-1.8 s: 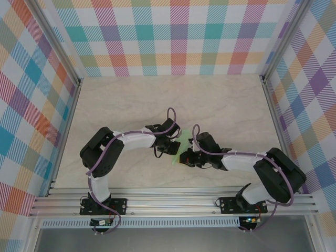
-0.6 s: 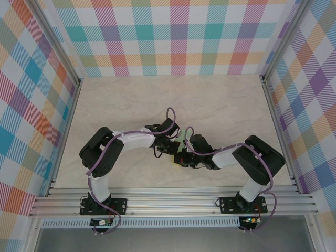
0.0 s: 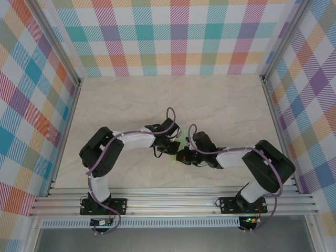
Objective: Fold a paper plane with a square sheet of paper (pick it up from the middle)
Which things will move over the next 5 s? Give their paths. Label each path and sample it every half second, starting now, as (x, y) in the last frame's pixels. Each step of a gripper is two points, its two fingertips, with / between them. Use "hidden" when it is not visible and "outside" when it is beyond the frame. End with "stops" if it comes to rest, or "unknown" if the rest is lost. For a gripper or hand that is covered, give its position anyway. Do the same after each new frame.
robot's left gripper: (175, 152)/(175, 152) (175, 152)/(175, 152) (175, 152)/(175, 152) (175, 152)/(175, 152) (175, 152)/(175, 152) (175, 152)/(175, 152) (175, 152)/(175, 152) (175, 152)/(175, 152) (175, 152)/(175, 152) (174, 152)/(176, 152) (167, 146)/(171, 146)
robot's right gripper: (175, 158)/(175, 158) (176, 156)/(176, 156) (177, 157)/(177, 157) (181, 151)/(181, 151) (182, 151)/(182, 151) (185, 144)/(185, 144) (188, 146)/(188, 146) (189, 145)/(189, 145) (187, 141)/(187, 141) (184, 149)/(184, 149) (184, 149)/(184, 149)

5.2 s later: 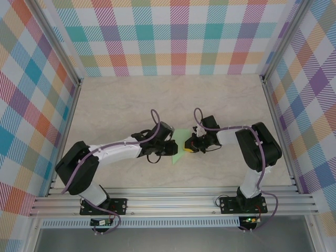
robot's left gripper: (174, 150)/(176, 150) (176, 157)/(177, 157) (176, 157)/(176, 157) (175, 157)/(175, 157) (174, 157)/(175, 157) (173, 157)/(174, 157) (173, 155)/(175, 155) (176, 159)/(177, 159) (170, 163)/(171, 163) (170, 159)/(171, 159) (172, 158)/(173, 158)

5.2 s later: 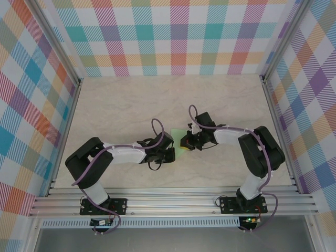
robot's left gripper: (172, 158)/(173, 158) (173, 158)/(173, 158) (172, 158)/(172, 158) (169, 155)/(172, 155) (169, 152)/(171, 152) (168, 152)/(170, 152) (167, 150)/(172, 150) (168, 153)/(177, 154) (169, 155)/(179, 158) stops
robot's right gripper: (179, 147)/(179, 147) (181, 151)/(181, 151) (191, 139)/(192, 140) (187, 139)/(194, 144) (184, 143)/(191, 148) (182, 141)/(187, 146) (181, 140)/(186, 145) (180, 139)/(185, 143) (179, 137)/(184, 141) stops

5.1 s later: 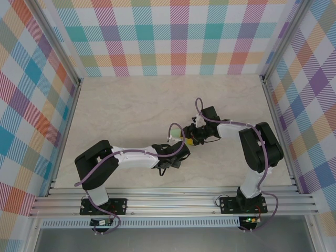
robot's right gripper: (179, 137)/(183, 141) (179, 138)/(183, 141) (179, 138)/(183, 141) (179, 138)/(183, 141) (179, 138)/(183, 141) (179, 138)/(183, 141) (179, 138)/(183, 141) (179, 138)/(183, 141) (179, 138)/(183, 141) (179, 138)/(183, 141) (187, 135)/(193, 140)

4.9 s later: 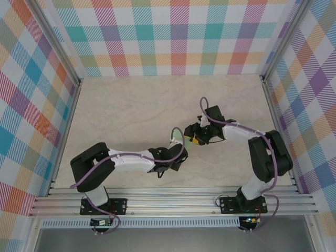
robot's right gripper: (184, 135)/(190, 140) (191, 140)/(197, 144) (187, 140)/(192, 143) (185, 143)/(188, 145) (185, 144)/(187, 145) (180, 143)/(181, 144) (178, 142)/(179, 143) (174, 140)/(175, 141) stops

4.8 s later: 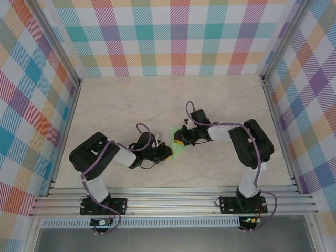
robot's left gripper: (173, 153)/(173, 153) (173, 153)/(173, 153) (173, 153)/(173, 153) (173, 153)/(173, 153) (171, 153)/(173, 152) (171, 153)/(173, 153) (171, 154)/(172, 154) (170, 155)/(173, 154) (170, 155)/(173, 155) (170, 156)/(171, 156) (165, 158)/(167, 158)

